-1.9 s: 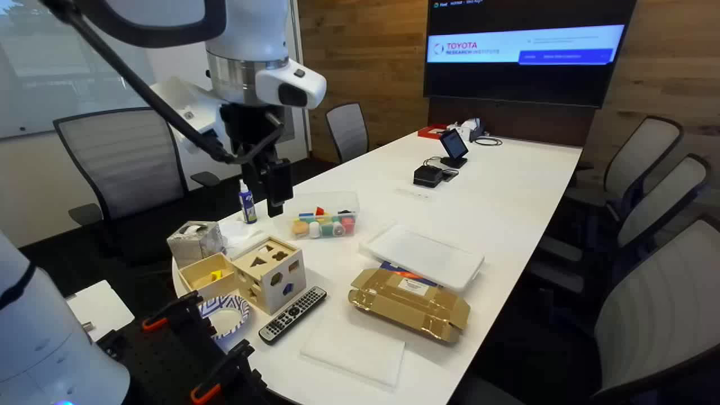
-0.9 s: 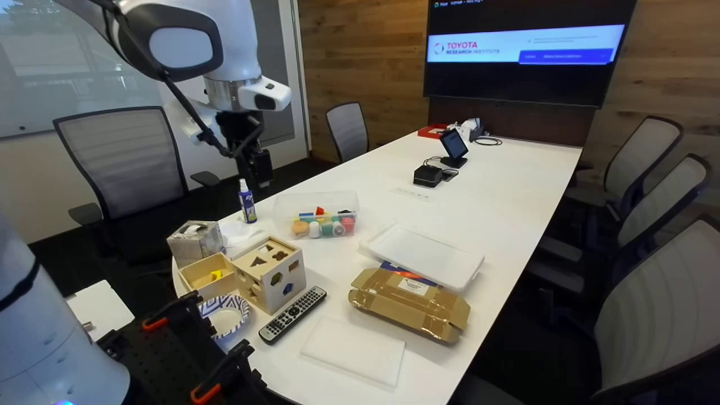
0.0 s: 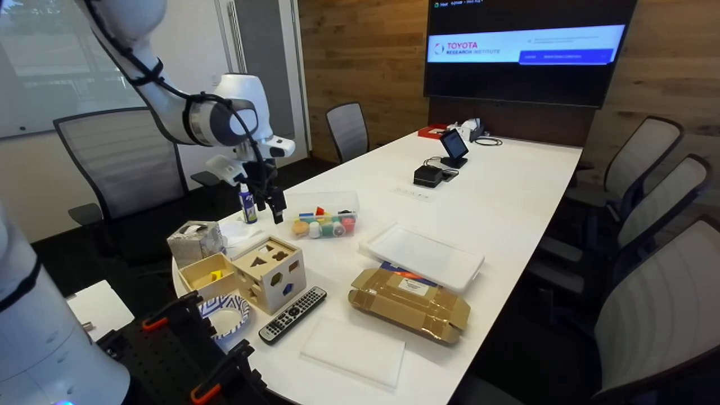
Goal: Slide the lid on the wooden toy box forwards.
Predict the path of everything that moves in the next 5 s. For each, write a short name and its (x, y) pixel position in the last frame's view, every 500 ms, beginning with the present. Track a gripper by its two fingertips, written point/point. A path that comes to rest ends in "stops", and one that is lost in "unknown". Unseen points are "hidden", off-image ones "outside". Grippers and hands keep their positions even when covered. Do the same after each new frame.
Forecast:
wooden lid with shape holes: (266, 258) (266, 258) (266, 258) (270, 258) (274, 257) (274, 256) (275, 256) (270, 257) (263, 258) (254, 260) (246, 262)
gripper: (279, 221)/(263, 210) (284, 242)/(267, 229) (276, 254)/(261, 241) (280, 253)/(267, 240) (288, 251)/(275, 238) (293, 252)/(281, 237) (293, 258)/(281, 241) (291, 259)/(280, 243) (280, 260)/(270, 243) (274, 260)/(265, 245) (264, 263)/(256, 246)

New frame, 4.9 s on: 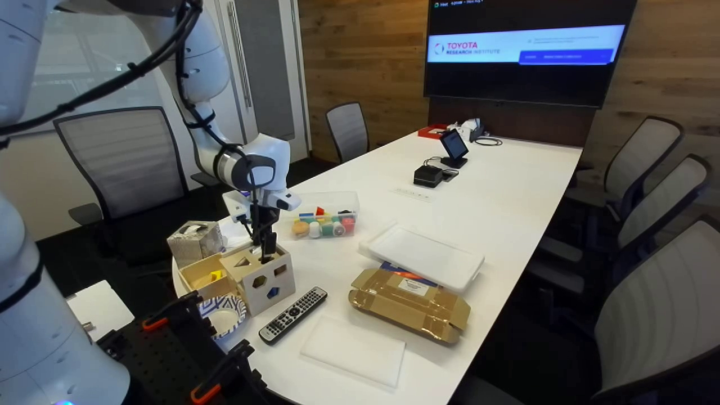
wooden shape sorter box: (261, 278) (257, 279) (253, 280) (247, 281) (239, 282) (231, 282) (225, 282) (219, 283) (215, 284) (220, 284) (230, 283)
wooden lid with shape holes: (248, 262) (241, 264) (235, 265) (227, 266) (216, 266) (208, 267) (202, 267) (195, 267) (189, 268) (195, 268) (209, 267)
small open wooden tray: (209, 278) (208, 278) (206, 278) (202, 277) (197, 276) (192, 275) (190, 275) stops
gripper: (266, 262)/(258, 246) (259, 265)/(251, 248) (253, 268)/(245, 250) (247, 269)/(241, 250) (235, 270)/(229, 251) (225, 271)/(221, 250) (220, 272)/(217, 250) (215, 273)/(211, 250) (208, 274)/(202, 251) (215, 275)/(212, 253) (225, 269)/(223, 250)

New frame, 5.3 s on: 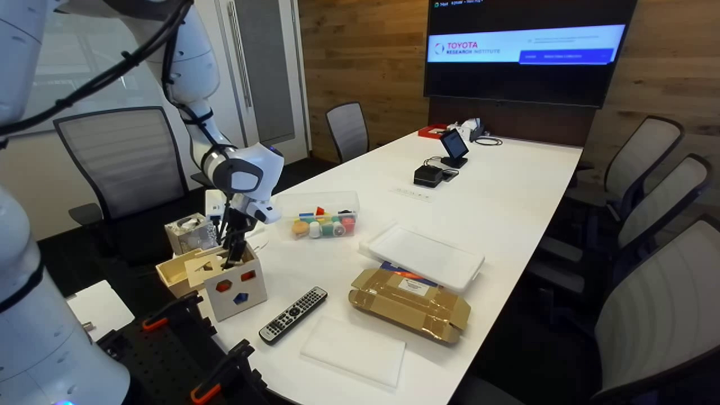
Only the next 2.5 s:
wooden shape sorter box: (233, 282) (244, 276) stops
wooden lid with shape holes: (214, 267) (229, 261) (232, 259) (230, 258) stops
gripper: (229, 268)/(227, 250) (246, 264)/(242, 246) (252, 262)/(245, 244) (241, 258)/(233, 240) (241, 250)/(231, 233) (252, 237)/(240, 223)

